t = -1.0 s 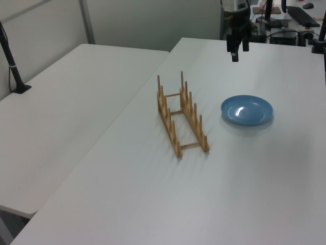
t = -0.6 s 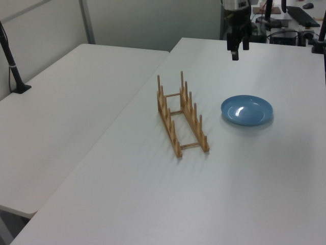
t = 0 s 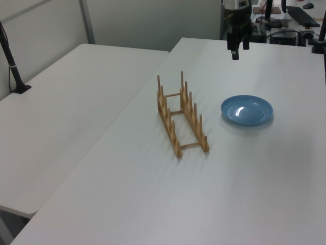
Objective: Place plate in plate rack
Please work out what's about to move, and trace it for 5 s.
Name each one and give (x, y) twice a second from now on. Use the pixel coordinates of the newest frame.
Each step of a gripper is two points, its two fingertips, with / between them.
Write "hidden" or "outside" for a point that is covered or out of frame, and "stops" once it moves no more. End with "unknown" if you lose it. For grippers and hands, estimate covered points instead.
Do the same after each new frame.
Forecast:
blue plate: (247, 110) (247, 110) (247, 110) (247, 110) (247, 110) (247, 110) (247, 111) (243, 111) (232, 102) (214, 66) (191, 42)
gripper: (246, 50)/(236, 60) (245, 50)/(237, 60) (239, 52)/(231, 61) (234, 64)/(231, 74) (237, 80)/(238, 88) (237, 94)/(239, 101) (238, 100)/(239, 103) (238, 101)/(239, 102) (230, 85)/(230, 85) (218, 51)/(218, 51) (200, 23)/(199, 24)

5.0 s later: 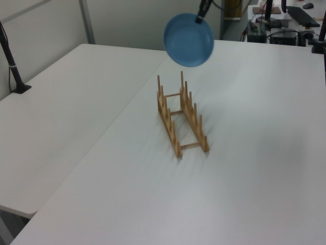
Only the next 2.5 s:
blue plate: (188, 40) (176, 40) (177, 58) (177, 73) stops
gripper: (198, 21)/(197, 22) (190, 19)/(189, 20) (188, 35)/(188, 36) (187, 52)/(186, 53) (190, 48)/(183, 62) (201, 51)/(188, 64)

